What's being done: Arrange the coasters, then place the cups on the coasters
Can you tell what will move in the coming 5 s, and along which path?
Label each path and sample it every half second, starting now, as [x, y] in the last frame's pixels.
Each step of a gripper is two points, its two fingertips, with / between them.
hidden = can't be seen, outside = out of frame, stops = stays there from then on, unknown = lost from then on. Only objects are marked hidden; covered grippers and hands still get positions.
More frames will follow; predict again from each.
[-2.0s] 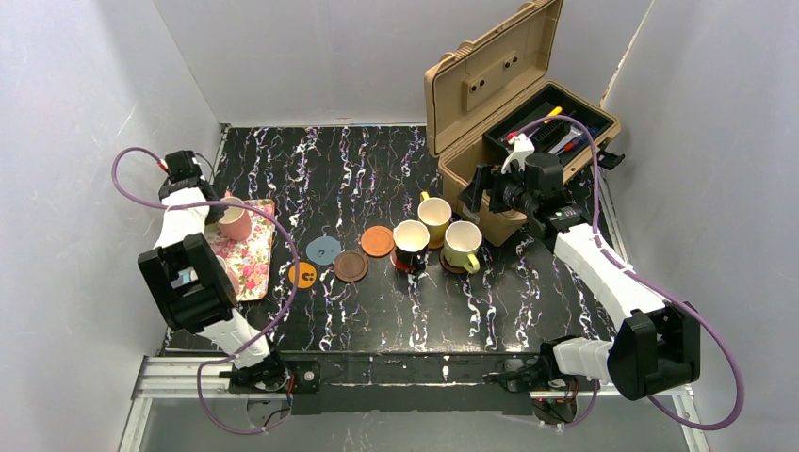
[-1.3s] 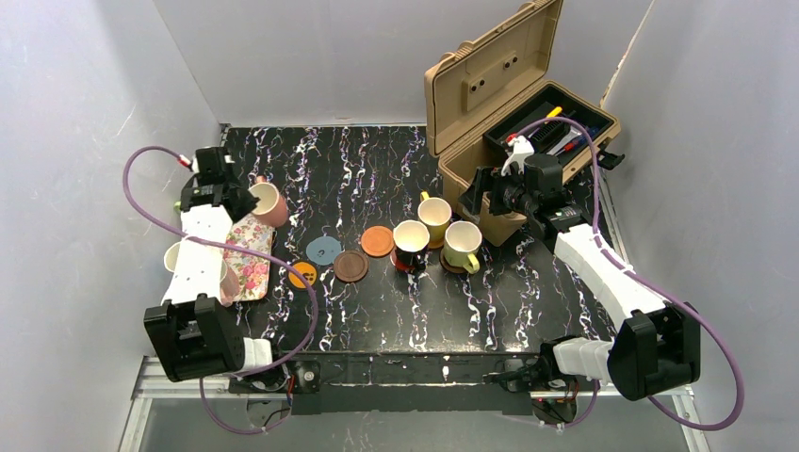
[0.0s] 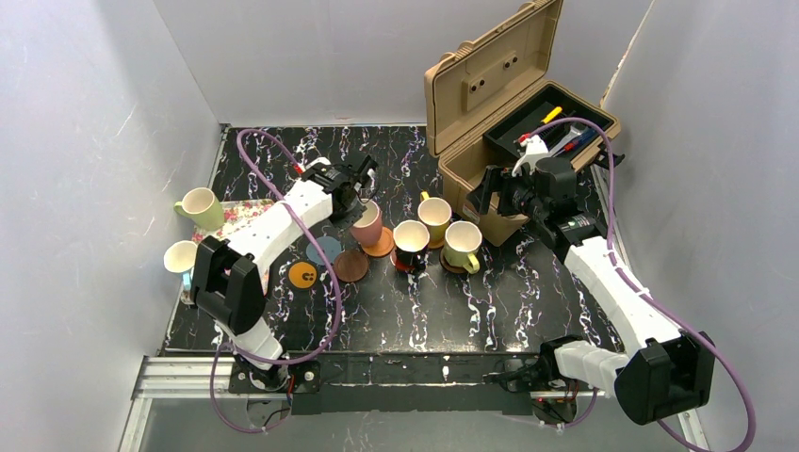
robot's left gripper: [349, 223]/[349, 223] [357, 228]/[357, 228] [359, 228]/[359, 228] [361, 228]/[361, 228] [362, 228]/[365, 225] [356, 224]/[373, 210] [346, 209]/[379, 193] [308, 195]/[338, 181] [272, 200]/[307, 190] stops
robot's right gripper: [468, 195]/[497, 193] [469, 195]/[499, 192] [469, 195]/[499, 192] [469, 194]/[499, 192] [469, 195]/[499, 192] [469, 195]/[499, 192] [468, 196]/[497, 193] [449, 198]/[478, 192] [374, 195]/[405, 183] [354, 201]/[383, 190] [346, 206]/[374, 196]

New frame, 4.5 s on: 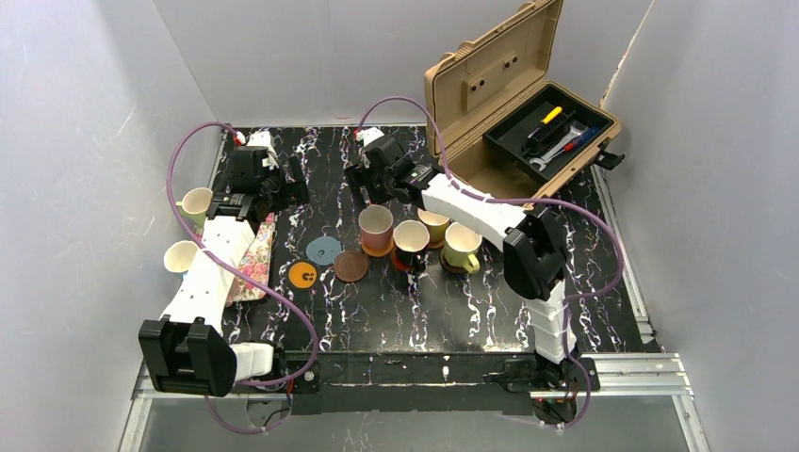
robot's right gripper: [354, 201]/[383, 190] [346, 206]/[374, 196] [342, 210]/[369, 200] [337, 216]/[362, 206] [338, 215]/[365, 204] [344, 208]/[371, 193] [345, 207]/[371, 191] [349, 208]/[375, 192] [352, 210]/[377, 194] [356, 209]/[381, 194] [359, 207]/[384, 192]

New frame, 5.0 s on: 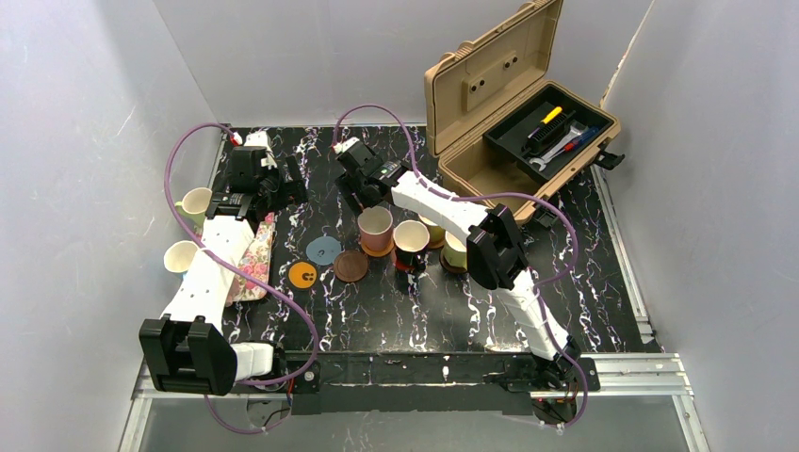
light pink mug: [218, 277] [218, 277] [218, 277] [218, 277] [218, 277] [218, 277] [219, 277] [222, 277] [226, 274] [239, 264] [285, 262]
robot's left gripper: [268, 201]/[303, 190] [269, 202]/[303, 191] [230, 205]/[264, 189] [188, 229]/[205, 207] [183, 230]/[193, 213] [182, 226]/[192, 207] [216, 250]/[230, 232] [227, 264]/[232, 257] [232, 262]/[232, 261] [242, 241]/[242, 240] [303, 246]/[303, 246]
robot's right gripper: [359, 207]/[384, 192] [353, 208]/[380, 192] [355, 185]/[385, 167] [406, 181]/[438, 164] [402, 189]/[432, 172] [403, 196]/[433, 179] [402, 202]/[431, 185] [402, 204]/[431, 188] [407, 203]/[437, 188] [424, 194]/[458, 180] [457, 177]/[495, 170]

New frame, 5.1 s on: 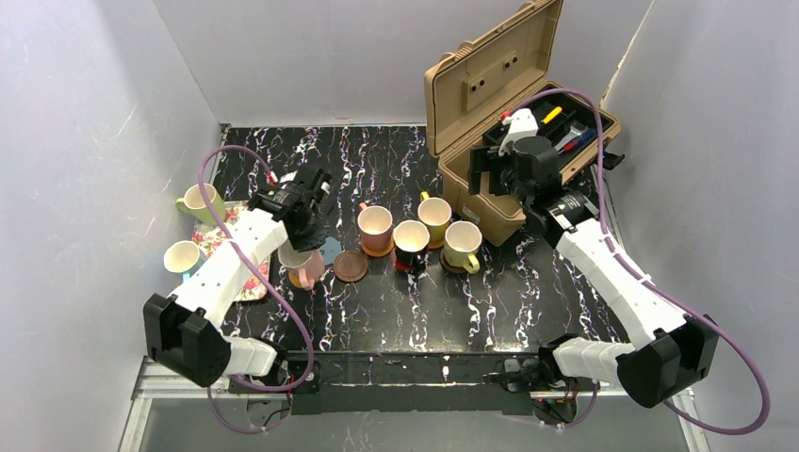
light pink mug: [301, 262] [331, 257] [338, 256] [343, 255] stops
robot's left gripper: [316, 246]/[316, 246] [346, 243]/[346, 243] [356, 243]/[356, 243] [358, 243]/[358, 242] [361, 241]/[361, 241] [363, 241]/[363, 241] [362, 242]/[366, 240] [359, 241]/[373, 235] [345, 221]/[376, 208] [278, 184]/[315, 174] [216, 193]/[238, 172]
robot's right gripper: [467, 173]/[505, 167] [482, 172]/[521, 169] [484, 174]/[523, 171] [484, 174]/[523, 171] [485, 173]/[523, 171] [485, 173]/[523, 171] [485, 173]/[524, 171] [486, 173]/[524, 170] [487, 173]/[525, 170] [485, 173]/[523, 169] [475, 174]/[511, 170]

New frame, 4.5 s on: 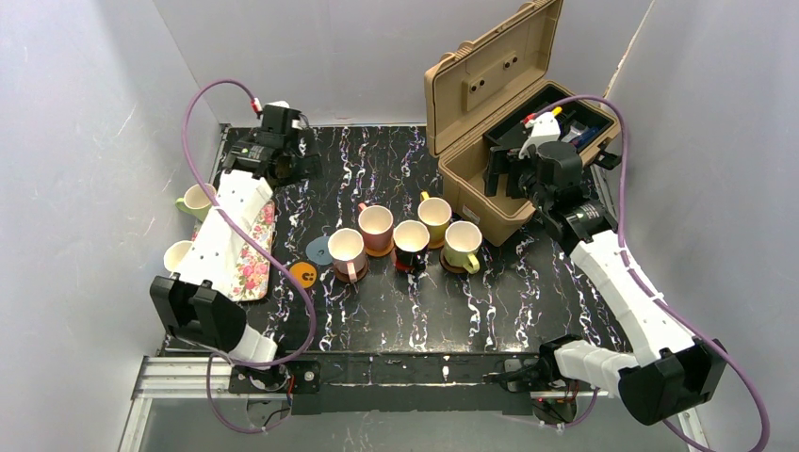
pale green mug: [202, 205] [202, 205] [205, 206] [207, 207] [212, 207] [219, 207] [233, 210] [281, 225] [308, 238] [314, 241] [316, 238]
robot's left gripper: [273, 182]/[311, 172] [216, 194]/[235, 174] [192, 216]/[200, 195] [196, 220]/[202, 204] [201, 212]/[202, 208] [206, 219]/[206, 219] [213, 216]/[213, 216] [262, 229]/[262, 229] [291, 244]/[292, 244] [299, 246]/[300, 246] [303, 240]/[303, 240]
robot's right gripper: [484, 173]/[522, 169] [474, 175]/[510, 171] [471, 174]/[507, 171] [468, 176]/[503, 173] [468, 176]/[503, 173] [468, 176]/[503, 173] [470, 179]/[505, 176] [483, 167]/[521, 164] [491, 170]/[531, 167] stops

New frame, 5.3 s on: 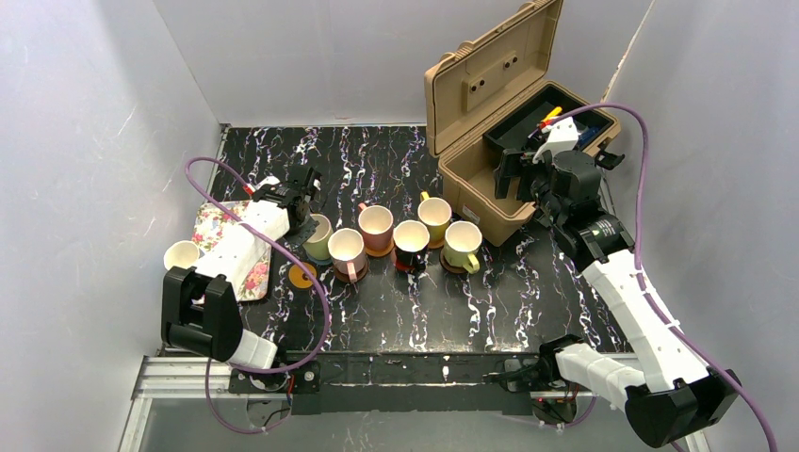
light blue mug: [187, 263] [187, 263] [187, 263] [187, 263] [187, 263] [187, 263] [187, 263] [192, 263] [194, 262] [199, 256] [204, 251]
robot's left gripper: [303, 240]/[303, 240] [303, 240]/[303, 240] [304, 239]/[304, 239] [303, 238]/[305, 236] [298, 238]/[308, 229] [262, 216]/[292, 197] [191, 237]/[218, 214] [199, 254]/[214, 238] [201, 252]/[207, 246] [203, 251]/[203, 251] [230, 220]/[230, 220]

